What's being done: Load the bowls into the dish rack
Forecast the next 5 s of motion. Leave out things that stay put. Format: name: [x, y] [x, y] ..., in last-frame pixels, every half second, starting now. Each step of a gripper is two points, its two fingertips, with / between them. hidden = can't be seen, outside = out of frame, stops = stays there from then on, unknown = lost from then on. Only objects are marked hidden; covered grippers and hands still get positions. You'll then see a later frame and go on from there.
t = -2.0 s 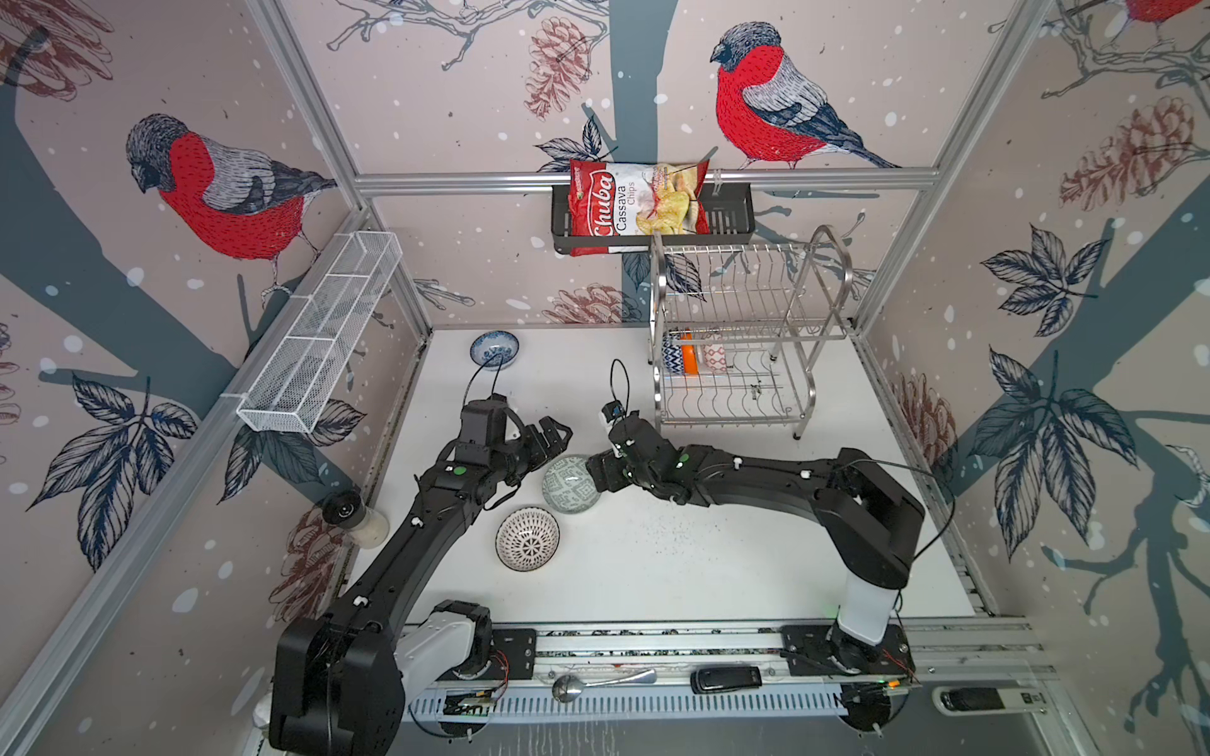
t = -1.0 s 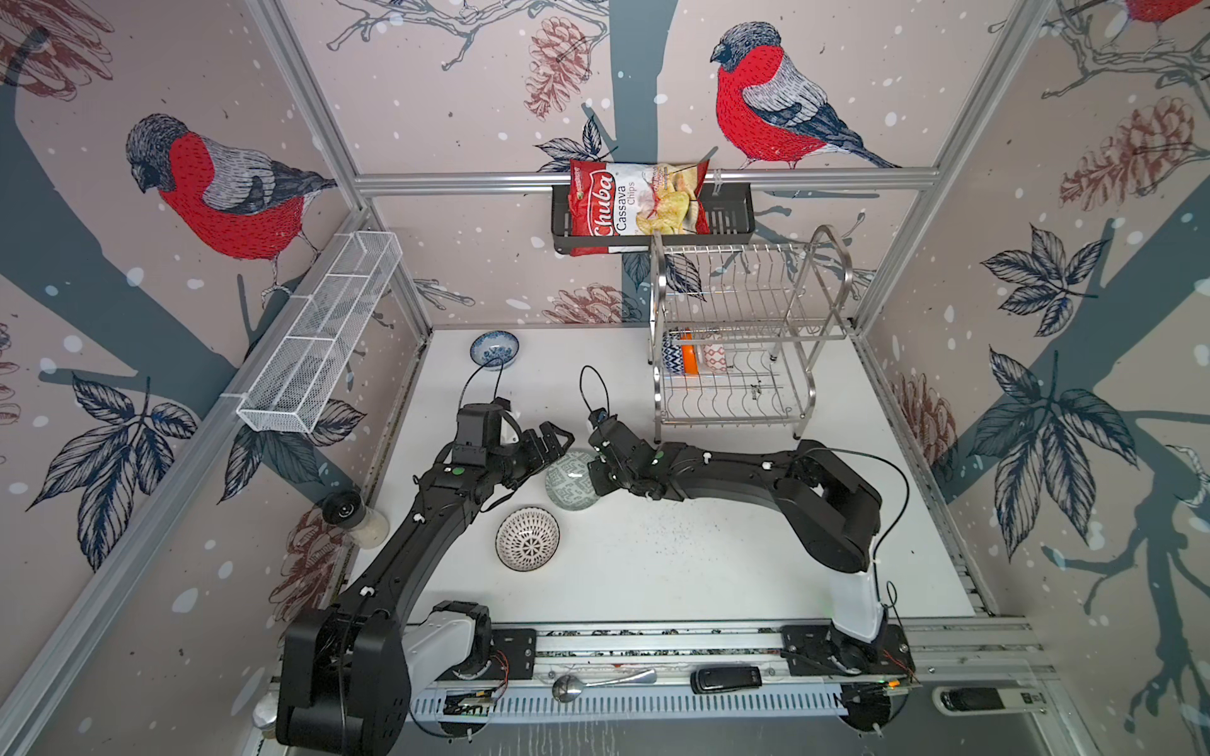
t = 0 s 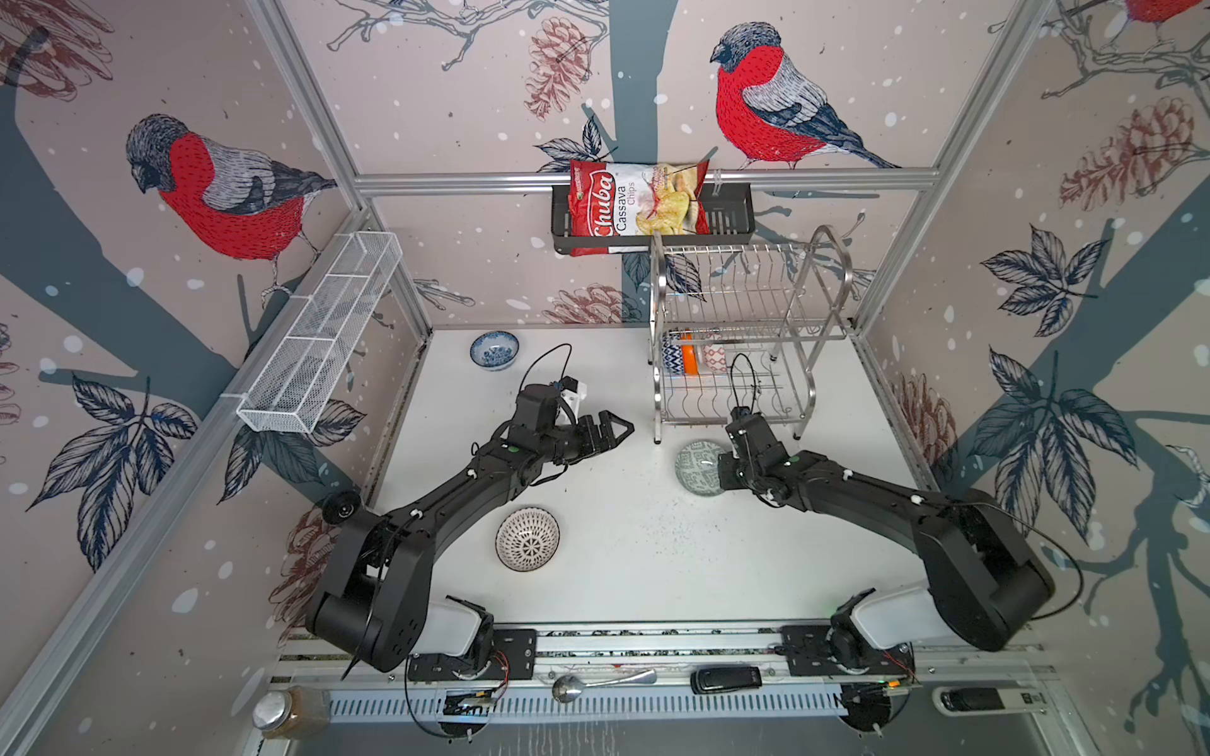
green patterned bowl: [705, 467] [702, 470] [698, 472] [696, 473] [703, 458] [724, 413] [715, 402] [705, 397] [697, 395] [689, 395] [682, 394]
robot's left gripper: [603, 441]/[632, 428] [606, 440]/[634, 428] [601, 437]/[630, 425] [600, 438]/[628, 424] [602, 437]/[629, 424] [630, 405]/[657, 398] [634, 418]/[661, 411] stops
robot's right gripper: [727, 466]/[731, 466] [720, 459]/[737, 458] [679, 483]/[697, 478] [670, 481]/[685, 476] [678, 463]/[681, 462] [709, 407]/[711, 407] [707, 396]/[709, 396] [699, 390]/[701, 390] [689, 385]/[691, 385] [686, 386]/[687, 386] [676, 383]/[677, 383]

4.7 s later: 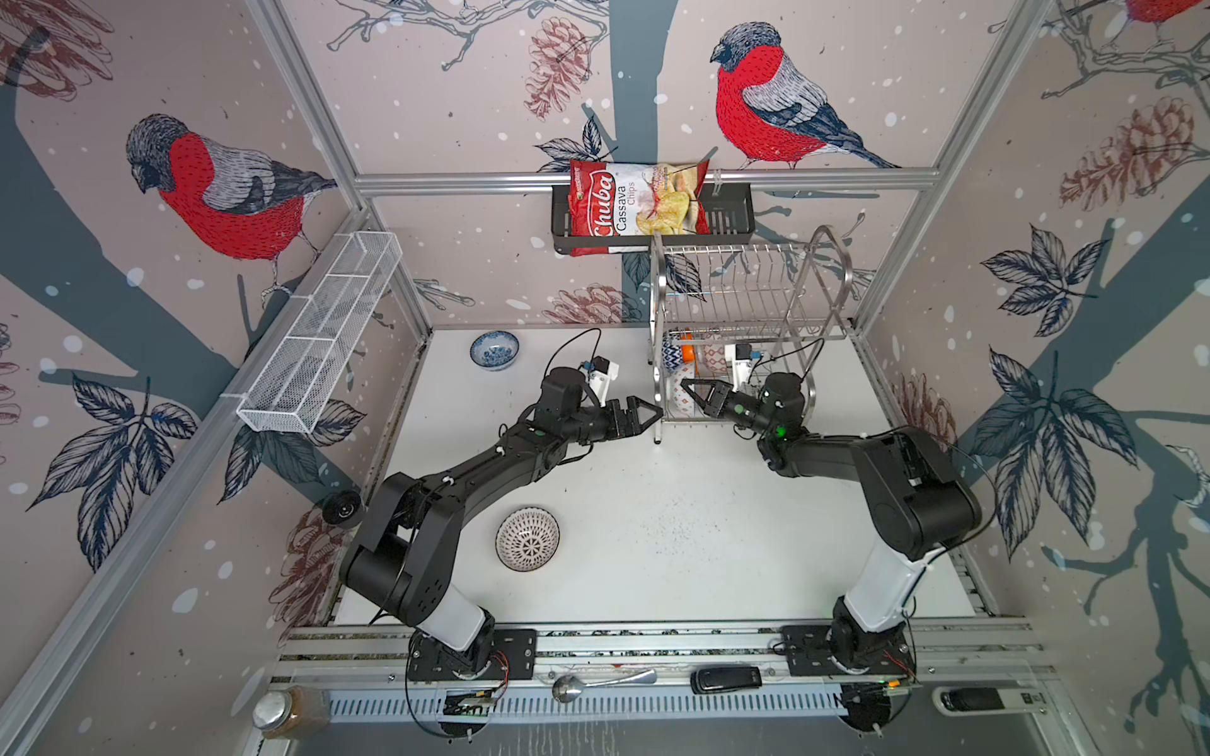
robot's left gripper: [634, 419]/[662, 413] [634, 420]/[662, 413] [634, 419]/[662, 413] [634, 419]/[662, 413] [633, 418]/[661, 412] [633, 418]/[661, 412] [632, 417]/[661, 411] [632, 417]/[660, 411] [632, 417]/[660, 411] [632, 418]/[660, 412] [611, 405]/[639, 396]

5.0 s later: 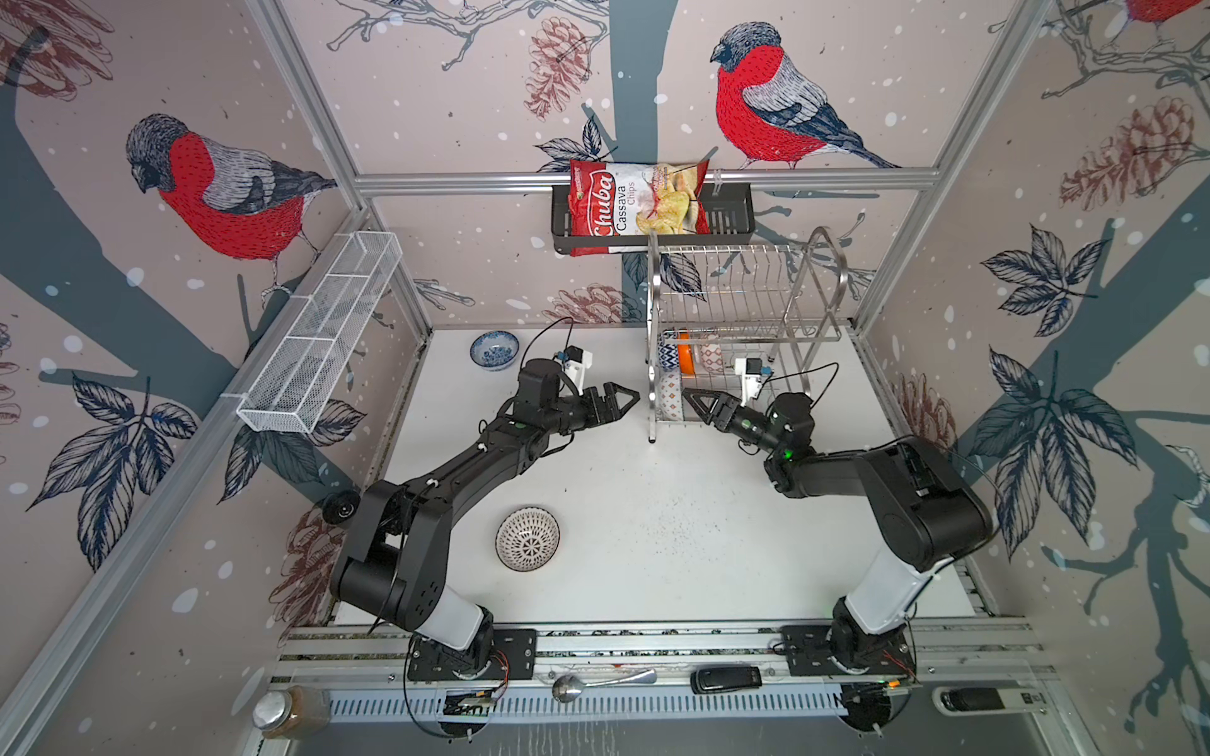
white bowl with brown lattice pattern: [527, 539] [527, 539] [527, 539] [527, 539] [531, 534] [535, 528] [547, 514] [577, 495] [595, 488] stops
robot's left gripper: [611, 405]/[639, 396] [577, 407]/[613, 393] [541, 456]/[579, 430] [521, 512]/[560, 480] [531, 530]/[570, 500] [549, 517]/[588, 489] [569, 505]/[608, 479] [602, 492]/[642, 470] [623, 468]/[665, 455] [587, 429]/[629, 419] [530, 424]/[567, 406]
robot's right gripper: [684, 392]/[693, 395] [681, 404]/[706, 404] [684, 421]/[721, 414] [686, 423]/[725, 417] [685, 424]/[723, 418] [686, 423]/[725, 417] [688, 423]/[727, 418] [703, 416]/[743, 416] [713, 413]/[752, 417] [692, 411]/[734, 415] [640, 422]/[683, 418]

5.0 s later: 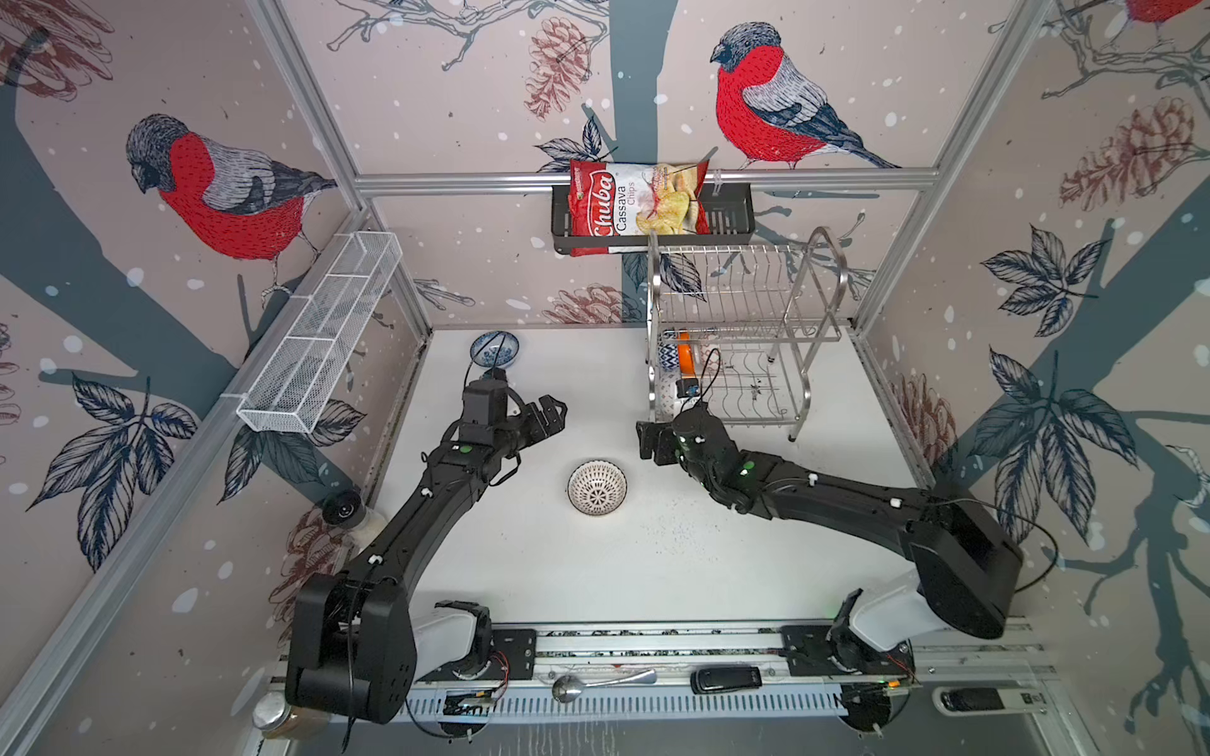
white bowl with brown lattice pattern: [597, 488] [597, 488] [599, 487] [646, 476] [692, 472] [691, 475] [680, 483] [679, 479] [703, 465] [719, 428] [719, 404]
robot's left gripper: [529, 425]/[566, 407] [533, 422]/[566, 403] [536, 425]/[567, 407] [539, 428]/[569, 408] [540, 428]/[570, 408] [541, 429]/[570, 409] [542, 430]/[571, 410] [543, 431]/[571, 410] [546, 431]/[574, 411] [585, 430]/[607, 416] [610, 437]/[628, 423]
robot's right gripper: [638, 424]/[679, 420] [609, 465]/[634, 457] [615, 480]/[622, 477] [672, 465]/[674, 464] [711, 470]/[724, 469] [676, 457]/[704, 450] [655, 486]/[675, 477] [663, 481]/[668, 479] [678, 466]/[681, 465] [714, 423]/[717, 423] [713, 399]/[715, 399]

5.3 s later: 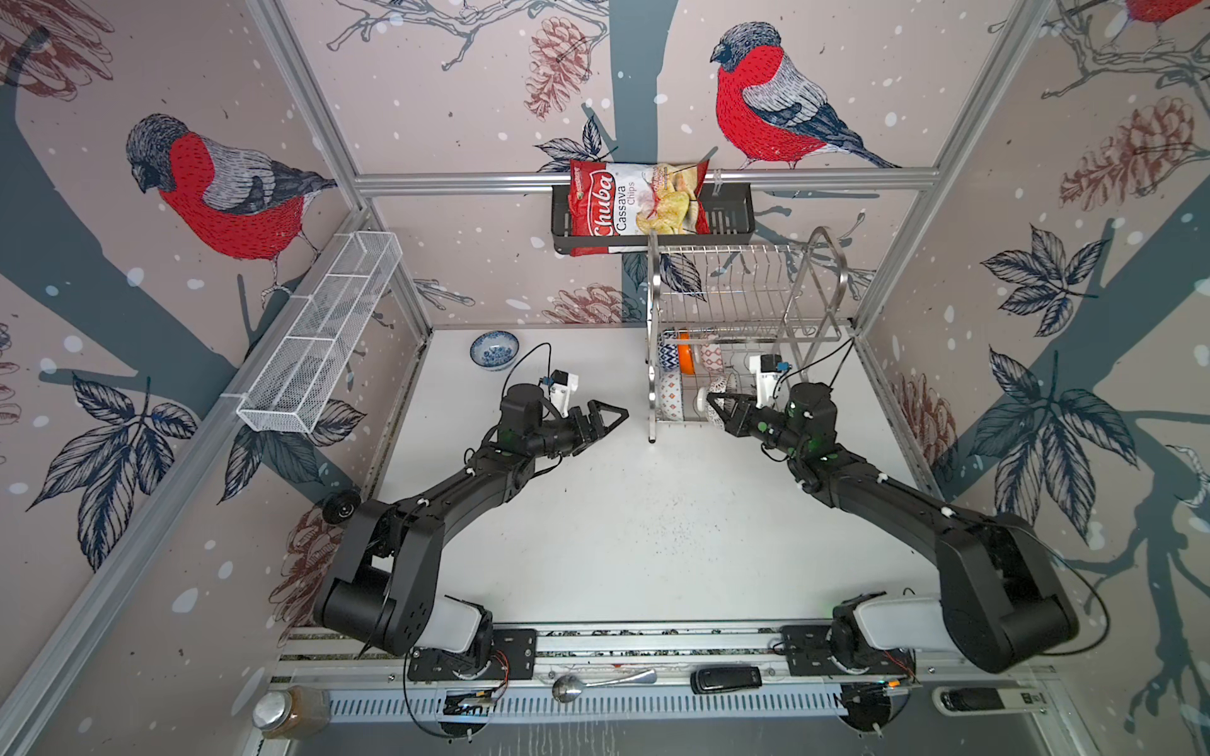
robot's right gripper: [709, 395]/[711, 395] [702, 388]/[704, 388] [698, 387]/[699, 388] stops

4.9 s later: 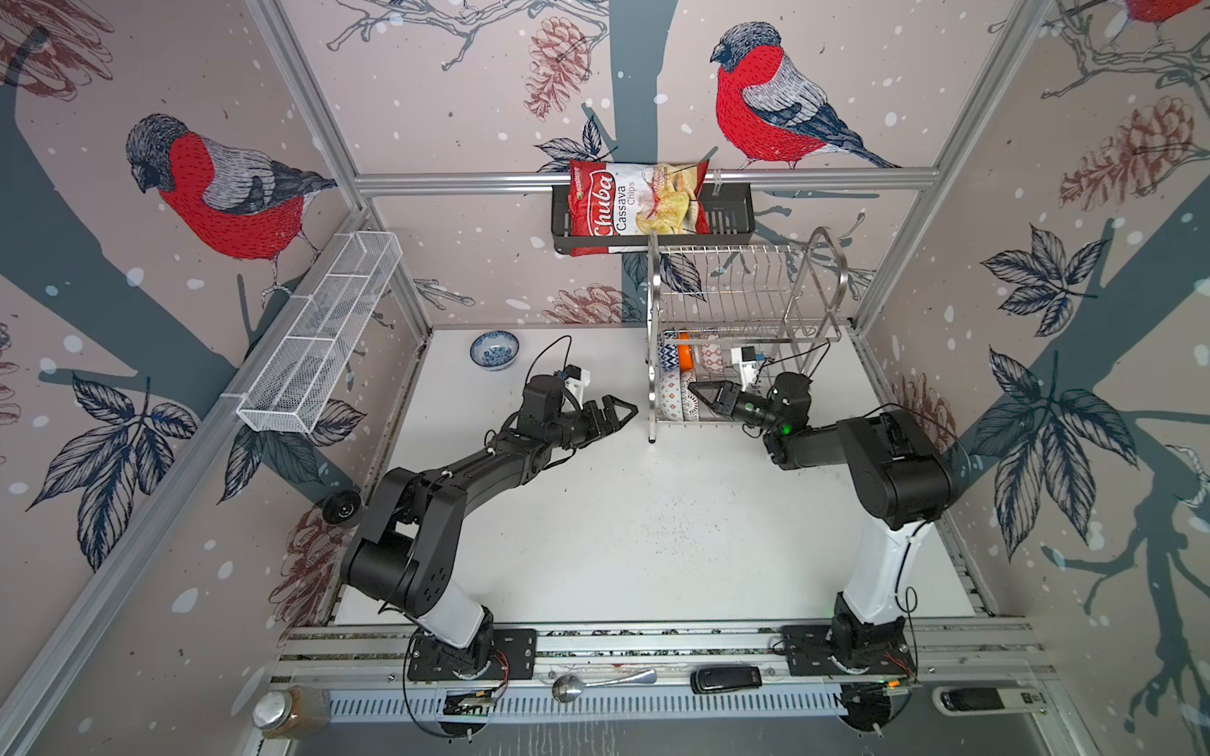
blue floral bowl: [493, 350] [493, 350] [493, 350] [493, 350] hidden [493, 350] [493, 350] hidden hidden [507, 380] [527, 399]
robot's left gripper: [610, 424]/[636, 410] [610, 423]/[636, 409] [586, 408]/[614, 393] [520, 406]/[552, 384] [491, 353]/[527, 334] [493, 347]/[523, 336] [509, 345]/[533, 339] [512, 353]/[528, 349] [516, 348]/[518, 348] [534, 369]/[536, 368] [567, 415]/[569, 415]
robot's right gripper: [689, 386]/[691, 388] [694, 388]/[697, 390] [705, 391]/[712, 393] [713, 400]/[735, 399] [694, 414]/[723, 401] [690, 415]/[721, 402] [693, 413]/[726, 401] [702, 410]/[735, 400] [714, 408]/[746, 401] [718, 407]/[750, 401] [725, 405]/[757, 402]

